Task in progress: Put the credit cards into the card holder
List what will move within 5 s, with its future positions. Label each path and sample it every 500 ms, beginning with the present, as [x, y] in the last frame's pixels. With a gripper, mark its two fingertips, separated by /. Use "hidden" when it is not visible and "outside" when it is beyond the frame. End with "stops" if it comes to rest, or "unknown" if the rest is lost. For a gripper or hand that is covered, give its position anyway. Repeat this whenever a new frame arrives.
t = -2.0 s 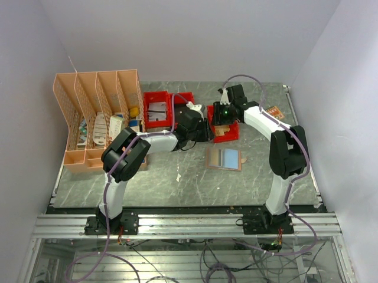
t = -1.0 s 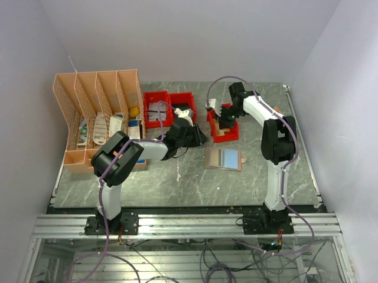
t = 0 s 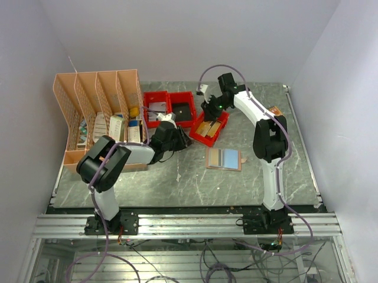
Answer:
robot's left gripper: [189, 143]/[193, 142] [194, 143]/[198, 141] [197, 142]/[201, 140] [198, 143]/[202, 141] [197, 142]/[201, 140] stops
robot's right gripper: [204, 122]/[206, 118] [202, 130]/[207, 123] [203, 129]/[207, 124] [203, 126]/[205, 123] [201, 134]/[202, 132] [202, 130]/[202, 130] [206, 127]/[207, 127] [203, 128]/[204, 127] [202, 127]/[203, 127] [201, 127]/[202, 127] [200, 130]/[200, 130]

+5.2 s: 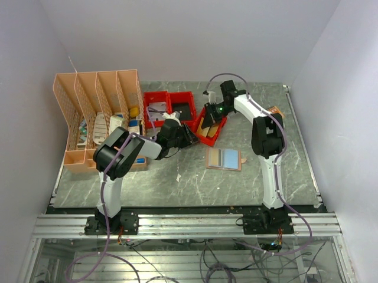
gold credit card: [204, 126] [205, 127] [206, 127] [209, 121] [215, 113] [218, 116] [219, 121] [222, 134] [221, 147] [217, 153] [216, 156]
robot's left gripper: [195, 141]/[199, 139] [194, 141]/[199, 139] [194, 141]/[199, 139] [194, 141]/[198, 139] [185, 130]/[190, 129] [179, 123]/[185, 122] [183, 124]/[188, 122] [183, 136]/[188, 138] [199, 154]/[203, 162] [212, 159]/[214, 164] [216, 163]/[216, 163]
robot's right gripper: [202, 128]/[203, 128] [204, 125]/[205, 125] [203, 126]/[205, 126] [206, 125]/[207, 124] [220, 109]/[220, 110] [221, 111]/[221, 112] [222, 114]/[222, 115] [222, 125]/[222, 125] [219, 145]/[220, 145] [216, 150]/[215, 149] [216, 153]/[216, 150]

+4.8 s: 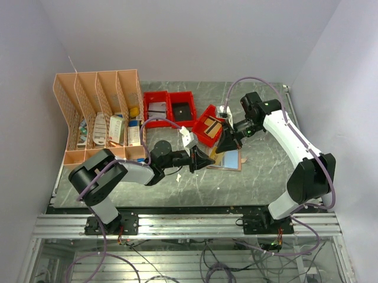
gold credit card: [217, 155] [215, 157] [213, 153] [211, 150] [210, 150] [209, 150] [212, 151] [225, 156] [229, 158] stops
robot's left gripper: [215, 162]/[215, 162] [214, 163]/[214, 163] [211, 159]/[211, 159] [209, 157]/[209, 157] [206, 158]/[206, 158] [206, 157]/[206, 157] [202, 152]/[203, 157] [195, 155]/[199, 157] [203, 158]/[210, 159] stops
robot's right gripper: [215, 152]/[215, 151] [217, 149]/[218, 130] [219, 139]/[220, 129] [215, 149]/[214, 145] [213, 149]/[213, 147] [211, 149]/[211, 149] [215, 148]/[215, 148] [234, 156]/[234, 156] stops

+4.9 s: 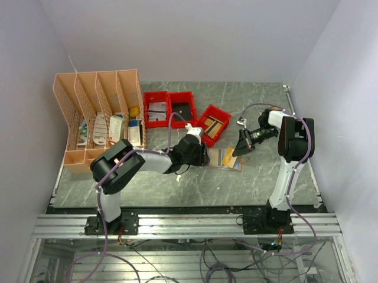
robot's left gripper: [202, 159]/[209, 160] [202, 159]/[209, 160] [203, 157]/[210, 159] [204, 157]/[211, 159] [205, 157]/[212, 159] [206, 156]/[212, 158] [209, 155]/[215, 156] [209, 154]/[215, 156] [209, 155]/[215, 156] [214, 150]/[221, 152] [237, 162]/[240, 164]

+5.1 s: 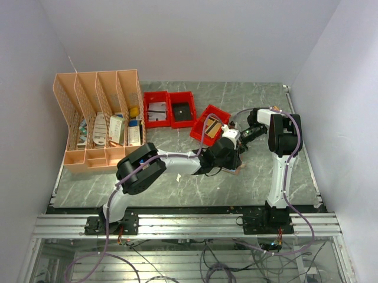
open brown card holder: [224, 160] [223, 160] [223, 160] [223, 160] [223, 159] [224, 159] [225, 159] [226, 159] [229, 158] [231, 157] [232, 157]
robot's left gripper: [238, 162]/[241, 163] [231, 161]/[235, 163] [226, 159]/[233, 161] [225, 158]/[232, 159] [219, 153]/[226, 155] [196, 149]/[199, 149] [203, 155]/[205, 155] [206, 156]/[208, 157] [210, 159]/[211, 159] [212, 161]/[214, 161] [214, 161]/[215, 161]
robot's right gripper: [226, 156]/[227, 157] [226, 156]/[227, 157] [225, 154]/[227, 156] [226, 151]/[230, 154] [230, 148]/[232, 148] [225, 155]/[226, 155] [227, 155]/[227, 155] [224, 154]/[225, 154] [224, 153]/[226, 153] [225, 154]/[230, 154] [226, 155]/[231, 154]

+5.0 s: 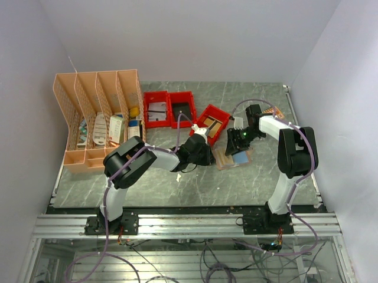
robot's left gripper: [214, 161]/[215, 161] [215, 161]/[216, 161] [214, 161]/[215, 161] [215, 161]/[217, 161] [218, 160]/[219, 160] [218, 161]/[220, 161] [211, 159]/[214, 160] [181, 131]/[192, 133] [177, 104]/[182, 105] [183, 107]/[184, 107] [184, 122]/[184, 122]
robot's right gripper: [226, 155]/[231, 154] [226, 153]/[232, 152] [227, 152]/[233, 152] [226, 154]/[232, 153] [225, 153]/[230, 153] [224, 153]/[229, 152] [227, 149]/[231, 148] [227, 123]/[231, 117] [223, 127]/[226, 121] stops

